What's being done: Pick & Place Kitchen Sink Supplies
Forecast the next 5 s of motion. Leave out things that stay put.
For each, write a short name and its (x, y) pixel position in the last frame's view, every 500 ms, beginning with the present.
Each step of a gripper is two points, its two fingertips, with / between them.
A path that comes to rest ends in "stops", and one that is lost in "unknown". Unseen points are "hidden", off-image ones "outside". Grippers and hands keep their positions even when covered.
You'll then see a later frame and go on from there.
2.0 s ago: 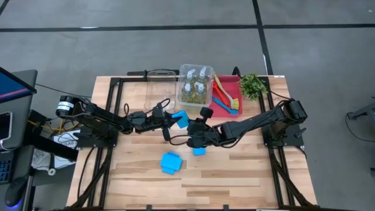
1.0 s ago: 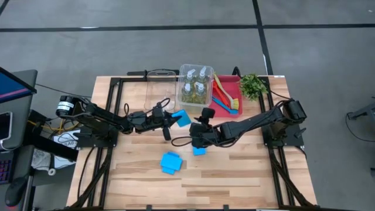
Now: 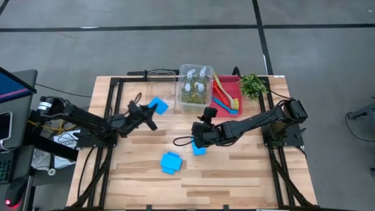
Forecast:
blue sponge: (158, 106) (151, 96) (153, 92) (154, 95) (156, 99) stops
left gripper: (156, 104)/(158, 104) (149, 94)/(151, 95) (151, 89)/(153, 90) (151, 87)/(154, 89) (152, 87)/(156, 91) (157, 96)/(160, 102) (164, 108)/(165, 114) (169, 118)/(169, 125) (175, 128)/(174, 135) (176, 130)/(175, 137) (177, 130)/(176, 138)
right gripper: (193, 124)/(197, 117) (193, 124)/(196, 117) (192, 123)/(195, 116) (191, 122)/(195, 115) (191, 122)/(195, 114) (196, 128)/(198, 121) (200, 136)/(201, 129) (201, 143)/(202, 136) (202, 149)/(203, 142) (201, 151)/(201, 146) (198, 152)/(198, 148)

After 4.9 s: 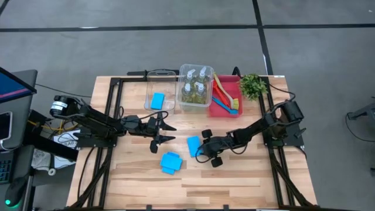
blue sponge: (195, 147) (194, 145) (194, 141) (187, 132) (182, 126) (181, 125) (180, 124) (175, 115) (171, 107) (167, 98) (168, 92)
left gripper: (177, 130)/(176, 138) (177, 130)/(176, 138) (177, 125)/(176, 132) (177, 124)/(177, 130) (177, 123)/(177, 129) (177, 123)/(177, 127) (177, 123)/(177, 124) (172, 114)/(173, 115) (168, 106)/(168, 107) (163, 98)/(164, 99) (158, 90)/(161, 92)
right gripper: (199, 152)/(199, 148) (197, 150)/(197, 148) (197, 147)/(198, 146) (190, 141)/(191, 139) (185, 135)/(186, 134) (184, 134)/(184, 132) (183, 133)/(183, 131) (184, 135)/(185, 131) (186, 136)/(186, 130) (188, 138)/(187, 131) (190, 142)/(190, 133)

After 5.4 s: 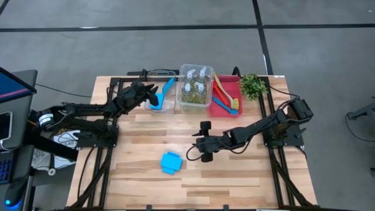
blue sponge: (171, 162) (171, 162) (171, 162) (171, 162) (168, 159) (165, 156) (168, 151) (173, 139) (177, 135) stops
blue sponge: (171, 164) (171, 164) (171, 164) (171, 164) (168, 161) (165, 159) (166, 155) stops
left gripper: (155, 84)/(158, 87) (157, 86)/(161, 88) (165, 97)/(165, 102) (165, 134)/(164, 139) (165, 136)/(164, 142) (165, 138)/(163, 144) (165, 138)/(163, 144) (165, 130)/(165, 135) (169, 127)/(170, 130) stops
right gripper: (192, 144)/(192, 135) (188, 153)/(187, 145) (186, 160)/(183, 152) (186, 164)/(182, 157) (180, 162)/(177, 157) (174, 161)/(172, 156) (175, 158)/(176, 156) (178, 147)/(179, 145) (180, 144)/(181, 143) (179, 144)/(180, 143) (180, 141)/(182, 139)

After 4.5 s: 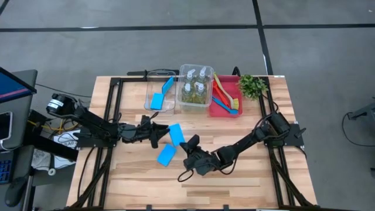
blue sponge: (177, 135) (177, 132) (175, 128) (175, 125) (176, 126) (185, 136) (193, 146) stops
left gripper: (169, 126)/(170, 130) (168, 125)/(170, 128) (165, 122)/(166, 126) (165, 123)/(166, 128) (165, 126)/(166, 130) (165, 127)/(166, 132) (166, 131)/(167, 136) (166, 137)/(166, 142) (164, 147)/(162, 153) (164, 149)/(163, 155) (165, 150)/(163, 157)
right gripper: (179, 144)/(180, 143) (180, 141)/(182, 139) (180, 137)/(182, 135) (184, 132)/(185, 130) (186, 130)/(187, 128) (186, 130)/(187, 128) (186, 129)/(187, 127) (184, 134)/(185, 133) (178, 152)/(180, 150) (183, 153)/(184, 150) (189, 154)/(189, 149)

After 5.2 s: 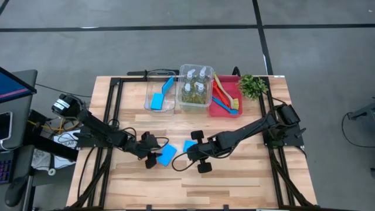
blue sponge: (193, 147) (193, 147) (193, 147) (193, 147) (193, 147) (193, 147) (193, 147) (193, 146) (191, 147) (189, 148) (182, 134)
blue sponge: (166, 155) (167, 152) (168, 148) (161, 120) (155, 92) (158, 89) (162, 93) stops
left gripper: (163, 148)/(162, 155) (164, 147)/(164, 151) (165, 145)/(166, 146) (158, 118)/(159, 120) (151, 91)/(153, 93) (151, 83)/(153, 85) (155, 86)/(158, 89) (162, 103)/(164, 107) (166, 117)/(166, 122) (166, 127)/(166, 132) (170, 126)/(170, 130)
right gripper: (190, 154)/(190, 149) (190, 155)/(190, 150) (190, 155)/(190, 151) (191, 155)/(191, 150) (191, 155)/(191, 150) (191, 155)/(191, 150) (189, 157)/(189, 151) (191, 154)/(192, 147) (192, 151)/(193, 146) (191, 150)/(192, 148) (182, 140)/(183, 138)

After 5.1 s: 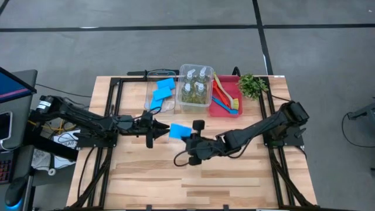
blue sponge: (180, 132) (182, 129) (182, 124) (180, 121) (181, 119) (171, 107) (155, 86) (152, 82) (151, 85) (153, 95) (153, 94)
left gripper: (170, 126)/(170, 130) (171, 123)/(171, 126) (171, 121)/(172, 124) (172, 119)/(173, 122) (173, 117)/(174, 120) (163, 107)/(165, 108) (147, 90)/(149, 90) (145, 85)/(148, 85) (144, 81)/(147, 82) (144, 82)/(148, 84) (151, 98)/(153, 101)
right gripper: (181, 138)/(182, 137) (182, 135)/(183, 134) (181, 131)/(182, 129) (179, 128)/(180, 126) (179, 129)/(180, 126) (180, 134)/(180, 131) (181, 141)/(181, 137) (181, 140)/(181, 136) (181, 139)/(181, 135) (182, 140)/(182, 136) (187, 141)/(187, 136)

